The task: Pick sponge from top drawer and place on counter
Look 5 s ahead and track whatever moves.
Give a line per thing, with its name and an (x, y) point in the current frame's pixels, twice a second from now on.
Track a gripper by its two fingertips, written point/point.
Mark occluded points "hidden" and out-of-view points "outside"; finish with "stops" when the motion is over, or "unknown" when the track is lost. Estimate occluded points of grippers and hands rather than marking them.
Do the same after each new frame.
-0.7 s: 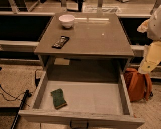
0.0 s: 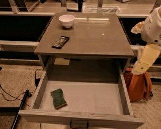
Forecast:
robot gripper with yellow fingers: (132, 31)/(134, 73) (98, 46)/(103, 85) (80, 55)/(88, 91) (70, 60)/(80, 95) (60, 66)/(72, 98) (53, 74)/(65, 104) (50, 78)/(62, 107) (50, 81)/(61, 108) (50, 83)/(61, 109) (51, 87)/(61, 109) (51, 91)/(61, 109)

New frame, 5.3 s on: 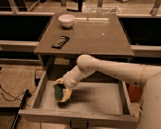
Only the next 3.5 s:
green and yellow sponge: (59, 92) (73, 76) (84, 61) (88, 48) (87, 43) (85, 41) (87, 44) (87, 43)
robot gripper with yellow fingers: (54, 85)/(62, 102) (67, 68)/(75, 85) (78, 53)/(87, 71) (83, 42)/(89, 57) (84, 38)/(87, 51) (82, 39)/(83, 47) (83, 38)/(81, 47) (88, 34)/(84, 49)

